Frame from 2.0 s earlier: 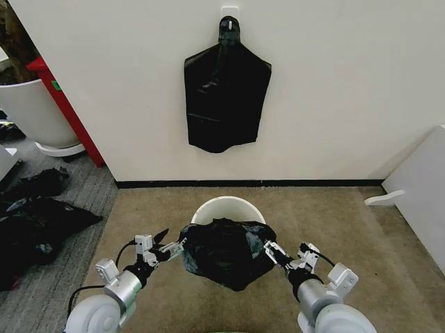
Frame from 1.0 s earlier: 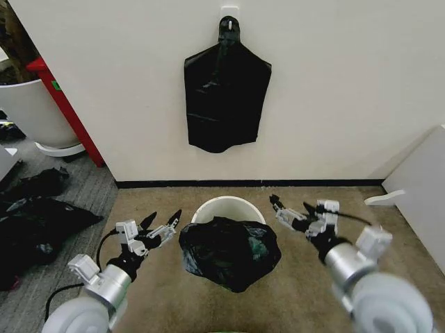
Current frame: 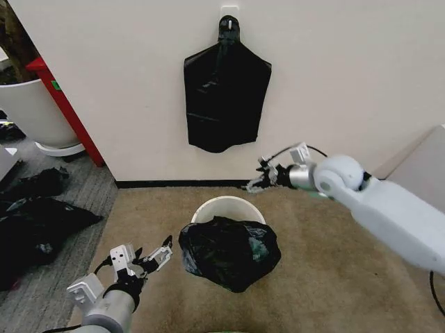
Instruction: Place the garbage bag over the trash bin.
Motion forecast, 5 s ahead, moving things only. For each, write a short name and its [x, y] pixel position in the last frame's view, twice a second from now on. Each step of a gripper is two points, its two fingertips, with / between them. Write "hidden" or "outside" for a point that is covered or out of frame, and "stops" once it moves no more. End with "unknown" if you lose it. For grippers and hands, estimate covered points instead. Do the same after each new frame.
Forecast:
crumpled black garbage bag: [230, 253] [230, 252] [230, 252] [230, 252] [230, 251] [225, 247] [216, 236] [219, 219] [224, 201] [213, 222] [213, 233]
pale plastic trash bin: [229, 234] [229, 234] [229, 234] [229, 234] [229, 234] [228, 231] [225, 223] [233, 207] [245, 196] [238, 222] [235, 233]
robot's left gripper: [144, 247]/[171, 236] [136, 248]/[163, 235] [140, 245]/[167, 233] [140, 241]/[167, 229] [138, 239]/[165, 226] [140, 236]/[166, 223] [141, 234]/[168, 222] [135, 226]/[161, 213] [127, 206]/[153, 195] [135, 206]/[161, 196] [138, 209]/[164, 198]
robot's right gripper: [258, 173]/[241, 186] [241, 186]/[226, 200] [241, 191]/[225, 202] [241, 197]/[226, 206] [239, 203]/[228, 210] [237, 207]/[235, 208] [244, 203]/[244, 203] [259, 193]/[258, 193] [275, 196]/[275, 196] [266, 225]/[266, 225] [266, 236]/[266, 236]

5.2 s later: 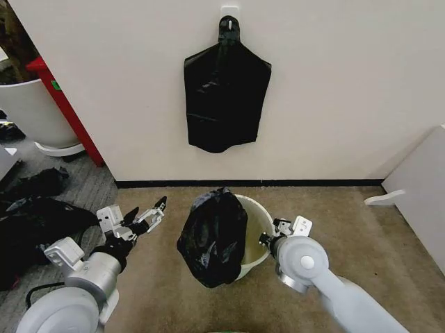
robot's left gripper: [139, 209]/[164, 198] [141, 209]/[166, 199] [144, 209]/[169, 199] [146, 209]/[171, 200] [157, 214]/[185, 209] [153, 222]/[184, 220] [160, 219]/[188, 216] [165, 214]/[192, 210] [176, 223]/[203, 221] [180, 229]/[206, 227] [183, 232]/[208, 230]
robot's right gripper: [265, 238]/[265, 238] [264, 240]/[264, 240] [268, 244]/[262, 240] [278, 241]/[258, 231] [293, 216]/[264, 212] [300, 199]/[272, 196] [299, 204]/[271, 199] [299, 205]/[272, 199] [301, 205]/[274, 199] [299, 207]/[272, 201] [294, 206]/[267, 200]

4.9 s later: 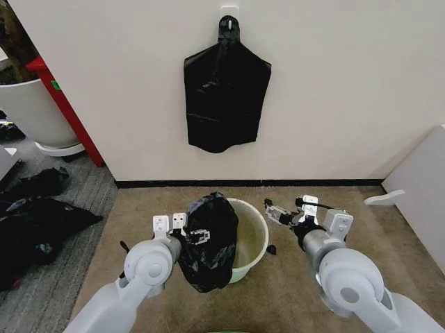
crumpled black garbage bag: [207, 242] [208, 242] [209, 242] [207, 243] [204, 242] [203, 226] [203, 216] [207, 215] [207, 214] stops
pale plastic trash bin: [229, 241] [230, 241] [230, 241] [229, 241] [229, 239] [227, 221] [228, 212] [232, 212] [233, 211] [229, 211] [226, 210]
robot's left gripper: [182, 231]/[208, 230] [185, 232]/[209, 230] [191, 234]/[209, 233] [197, 236]/[203, 236] [199, 238]/[199, 238] [197, 217]/[197, 217] [196, 201]/[196, 201] [200, 200]/[200, 200] [199, 199]/[199, 199] [199, 200]/[199, 200] [195, 199]/[195, 199]
robot's right gripper: [295, 206]/[268, 200] [292, 207]/[265, 201] [290, 208]/[263, 203] [289, 208]/[262, 203] [289, 209]/[262, 204] [255, 217]/[229, 217] [247, 208]/[222, 205] [245, 210]/[221, 206] [238, 209]/[222, 206] [230, 208]/[227, 207] [229, 204]/[229, 204]

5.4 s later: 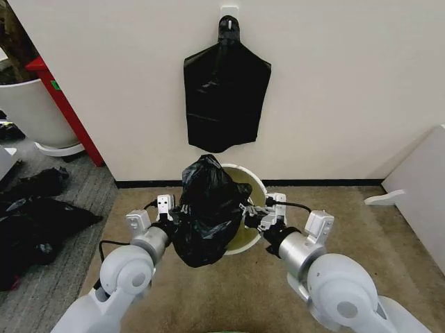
crumpled black garbage bag: [209, 212] [211, 207] [213, 203] [222, 201] [225, 202] [225, 202] [223, 199] [219, 197] [215, 180] [217, 182] [218, 184]
pale plastic trash bin: [223, 210] [219, 207] [215, 204] [220, 207] [225, 211] [223, 211] [220, 207] [213, 205] [212, 187] [214, 189] [216, 190]
robot's left gripper: [192, 199]/[192, 199] [183, 199]/[184, 199] [178, 195]/[179, 195] [184, 193]/[184, 193] [191, 193]/[191, 193] [191, 192]/[191, 192] [188, 196]/[188, 196] [181, 195]/[181, 195] [177, 174]/[177, 174] [180, 172]/[180, 172] [181, 176]/[181, 176]
robot's right gripper: [238, 199]/[237, 199] [246, 195]/[246, 195] [265, 193]/[265, 193] [278, 195]/[278, 195] [277, 198]/[277, 198] [279, 201]/[277, 200] [296, 195]/[278, 193] [300, 190]/[275, 179] [246, 186]/[233, 161] [234, 192]/[219, 168] [237, 199]/[223, 178]

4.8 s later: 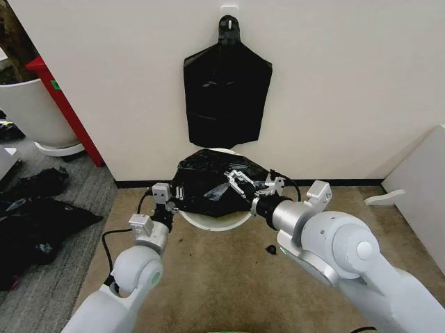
crumpled black garbage bag: [218, 182] [218, 185] [219, 186] [219, 183] [220, 178] [219, 174] [215, 171] [211, 171] [209, 171] [212, 176] [215, 177]
pale plastic trash bin: [216, 189] [216, 192] [216, 192] [214, 189] [212, 182] [211, 174] [208, 171] [206, 172] [204, 175] [206, 178] [208, 177]
robot's left gripper: [182, 175]/[182, 175] [182, 176]/[182, 176] [182, 176]/[183, 176] [181, 175]/[181, 175] [176, 168]/[176, 168] [174, 167]/[174, 167] [172, 165]/[173, 165] [172, 168]/[172, 168] [167, 169]/[167, 169] [172, 171]/[172, 171] [172, 165]/[172, 165]
robot's right gripper: [238, 197]/[223, 173] [234, 196]/[225, 182] [232, 192]/[231, 191] [230, 195]/[230, 195] [236, 209]/[236, 209] [244, 220]/[244, 220] [252, 223]/[250, 221] [251, 210]/[239, 199] [250, 215]/[233, 198] [238, 201]/[226, 180] [242, 213]/[229, 192]

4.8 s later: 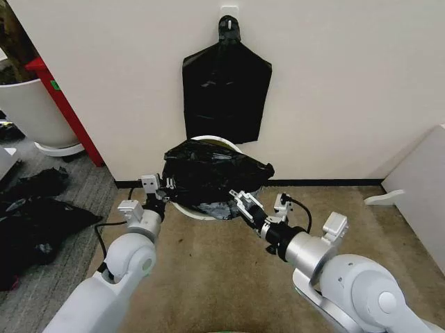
crumpled black garbage bag: [215, 178] [216, 176] [217, 175] [218, 175] [215, 177] [211, 181] [205, 182] [210, 189] [216, 199] [216, 200] [210, 192]
pale plastic trash bin: [207, 178] [209, 176] [211, 175] [212, 173] [211, 168] [212, 167] [211, 162] [215, 176] [216, 187] [216, 187] [210, 176]
robot's left gripper: [171, 167]/[171, 167] [174, 165]/[174, 165] [176, 162]/[176, 162] [174, 160]/[174, 160] [171, 158]/[171, 158] [172, 161]/[172, 161] [174, 166]/[174, 165] [178, 177]/[178, 177] [179, 190]/[180, 190] [174, 181]/[174, 181] [176, 176]/[176, 176]
robot's right gripper: [240, 212]/[227, 190] [240, 208]/[227, 186] [235, 201]/[227, 188] [235, 202]/[234, 200] [238, 224]/[238, 224] [243, 231]/[243, 231] [252, 226]/[252, 225] [264, 214]/[264, 213] [276, 209]/[276, 209] [272, 225]/[265, 221] [280, 232]/[258, 227]

